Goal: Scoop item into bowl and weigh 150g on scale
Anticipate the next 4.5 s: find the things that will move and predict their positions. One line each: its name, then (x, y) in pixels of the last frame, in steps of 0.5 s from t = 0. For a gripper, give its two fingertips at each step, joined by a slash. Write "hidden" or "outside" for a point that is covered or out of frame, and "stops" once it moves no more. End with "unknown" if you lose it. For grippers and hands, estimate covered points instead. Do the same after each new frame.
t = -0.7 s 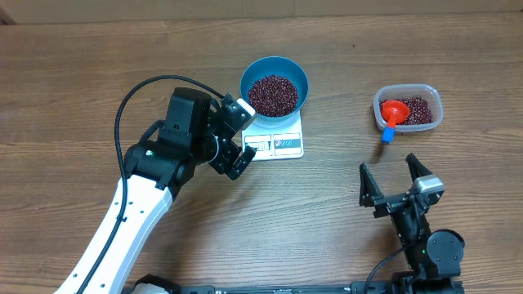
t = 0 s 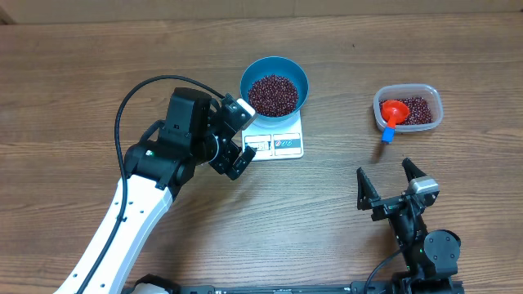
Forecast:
robot's left gripper: (222, 123)/(253, 151) (221, 125)/(253, 154) (198, 111)/(236, 137) (148, 137)/(196, 151) (135, 161)/(183, 167) (136, 170)/(181, 173) stops

